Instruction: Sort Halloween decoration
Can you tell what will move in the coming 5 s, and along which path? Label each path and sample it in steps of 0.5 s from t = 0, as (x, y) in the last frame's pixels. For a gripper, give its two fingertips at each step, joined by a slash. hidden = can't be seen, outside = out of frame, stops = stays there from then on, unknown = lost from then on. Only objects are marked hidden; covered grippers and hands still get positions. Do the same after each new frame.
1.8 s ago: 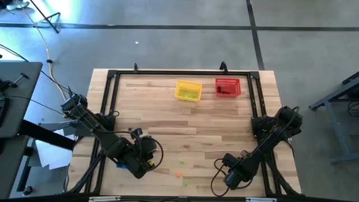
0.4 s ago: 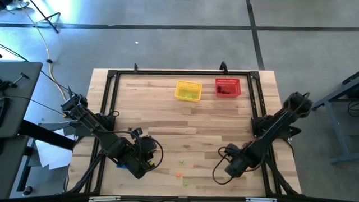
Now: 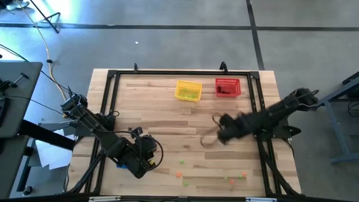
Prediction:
robot's right gripper: (227, 128)/(227, 128) (222, 95)/(222, 95) (226, 89)/(226, 89) (226, 93)/(229, 90) (223, 125)/(227, 122) (221, 176)/(224, 173) (225, 181)/(228, 177) (226, 176)/(228, 173) (225, 169)/(225, 169) (199, 136)/(199, 135) (183, 96)/(183, 96)

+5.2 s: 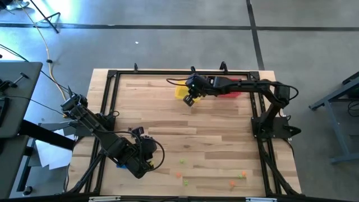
small green decoration: (241, 177) (241, 177) (241, 177) hidden hidden hidden hidden hidden hidden hidden (243, 168)
robot's left gripper: (154, 143)/(156, 149) (154, 142)/(156, 148) (154, 142)/(156, 148) (154, 142)/(155, 148) (155, 140)/(156, 146) (156, 139)/(157, 145) (156, 138)/(158, 144) (157, 135)/(159, 141) (157, 135)/(159, 141) (157, 137)/(158, 143) (158, 134)/(160, 140)
robot's right gripper: (189, 91)/(189, 91) (191, 93)/(192, 93) (191, 96)/(194, 92) (202, 122)/(204, 117) (223, 171)/(226, 168) (226, 188)/(229, 186) (231, 187)/(234, 184) (234, 188)/(237, 185) (236, 184)/(237, 183) (232, 171)/(232, 171) (199, 151)/(199, 151)

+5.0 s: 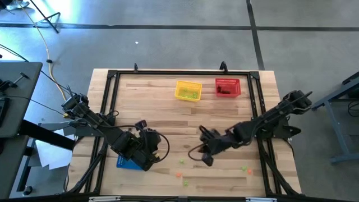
robot's left gripper: (158, 134)/(160, 140) (167, 124)/(171, 129) (173, 124)/(176, 130) (181, 125)/(184, 131) (184, 125)/(188, 131) (186, 126)/(188, 131) (187, 129)/(187, 129) (187, 131)/(187, 131) (186, 129)/(186, 129) (163, 143)/(163, 143) (137, 160)/(137, 160)
robot's right gripper: (199, 151)/(199, 151) (184, 138)/(184, 138) (184, 131)/(184, 131) (184, 131)/(184, 131) (184, 131)/(184, 131) (184, 131)/(184, 131) (184, 131)/(184, 131) (183, 134)/(184, 130) (184, 136)/(186, 129) (198, 135)/(201, 128) (200, 134)/(203, 128)

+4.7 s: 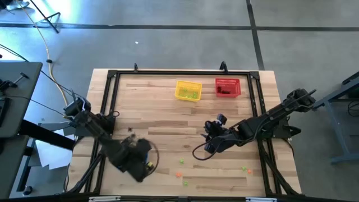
small green decoration: (243, 168) (243, 168) (243, 168) hidden hidden hidden hidden hidden hidden hidden (207, 149)
robot's left gripper: (146, 153)/(146, 153) (136, 161)/(136, 161) (135, 159)/(137, 162) (163, 152)/(165, 156) (173, 149)/(175, 153) (173, 149)/(174, 153) (173, 149)/(174, 153) (173, 149)/(174, 153) (173, 148)/(174, 152) (178, 134)/(180, 137) (187, 139)/(189, 143)
robot's right gripper: (201, 135)/(204, 128) (200, 134)/(203, 128) (201, 136)/(203, 130) (221, 162)/(224, 157) (238, 173)/(243, 169) (241, 168)/(246, 164) (245, 164)/(245, 164) (247, 164)/(247, 164) (229, 152)/(229, 152) (211, 152)/(211, 152) (208, 150)/(208, 150)

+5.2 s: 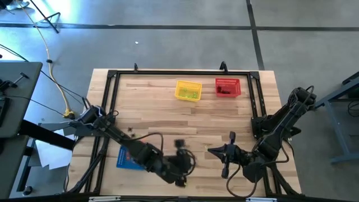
robot's left gripper: (197, 158)/(197, 163) (203, 148)/(204, 153) (205, 147)/(205, 151) (206, 151)/(206, 155) (205, 148)/(205, 149) (205, 147)/(205, 147) (204, 146)/(204, 146) (193, 117)/(193, 117) (186, 91)/(186, 91) (182, 92)/(182, 92) (182, 91)/(183, 93)
robot's right gripper: (208, 150)/(208, 150) (208, 153)/(208, 153) (208, 154)/(208, 154) (206, 151)/(206, 151) (206, 150)/(206, 150) (206, 150)/(206, 150) (206, 152)/(207, 146) (212, 161)/(213, 154) (220, 154)/(222, 148) (221, 147)/(224, 141) (219, 144)/(222, 138)

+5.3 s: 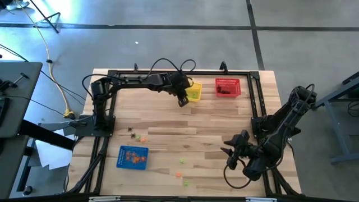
small orange decoration: hidden hidden hidden hidden hidden hidden hidden hidden (204, 160) (197, 159) (197, 160)
robot's left gripper: (186, 92)/(187, 95) (194, 141)/(193, 146) (182, 162)/(182, 167) (181, 163)/(181, 169) (181, 164)/(181, 169) (181, 166)/(181, 171) (180, 167)/(180, 172) (180, 162)/(180, 167) (193, 158)/(193, 163) (194, 156)/(193, 163) (195, 154)/(194, 163)
robot's right gripper: (221, 148)/(224, 143) (237, 165)/(241, 162) (247, 176)/(251, 172) (248, 173)/(253, 170) (248, 173)/(251, 169) (248, 171)/(248, 171) (245, 170)/(245, 170) (225, 162)/(225, 162) (204, 162)/(204, 162) (198, 161)/(198, 161) (197, 161)/(197, 161)

